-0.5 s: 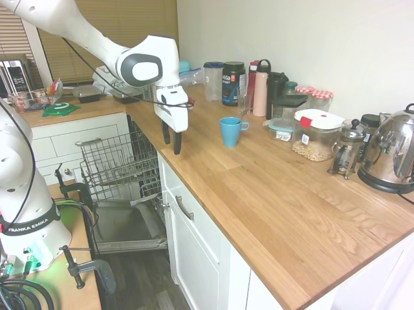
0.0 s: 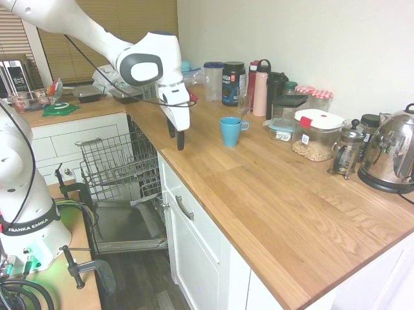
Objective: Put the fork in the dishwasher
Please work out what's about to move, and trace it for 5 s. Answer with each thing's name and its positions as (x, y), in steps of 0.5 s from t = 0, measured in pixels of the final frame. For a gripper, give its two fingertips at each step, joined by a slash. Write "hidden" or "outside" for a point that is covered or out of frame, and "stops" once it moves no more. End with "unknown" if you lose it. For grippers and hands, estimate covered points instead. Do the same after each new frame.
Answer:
fork with white handle: (238, 123) (238, 123) (238, 123) (238, 123) (238, 123) (238, 123) (238, 123) (238, 118) (238, 110) (222, 91) (188, 59)
robot gripper with black fingers: (180, 149)/(172, 137) (203, 134)/(196, 124) (225, 119)/(220, 111) (239, 119)/(236, 112) (245, 122)/(242, 116) (246, 124)/(243, 118) (245, 122)/(244, 119) (245, 116)/(243, 114) (244, 108)/(242, 106) (227, 89)/(226, 87) (192, 57)/(191, 56)

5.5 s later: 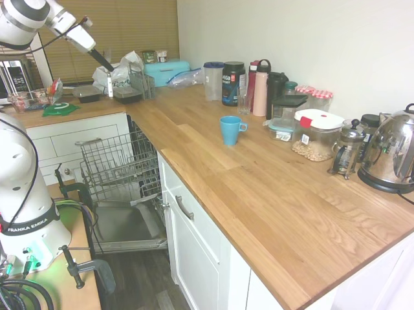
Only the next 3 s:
fork with white handle: (109, 74) (106, 108) (111, 131) (112, 139) (113, 142) (114, 143) (114, 145)
robot gripper with black fingers: (113, 70)/(111, 69) (110, 104)/(109, 103) (114, 129)/(113, 127) (116, 137)/(115, 136) (117, 140)/(115, 138) (118, 141)/(116, 140) (118, 143)/(116, 141)

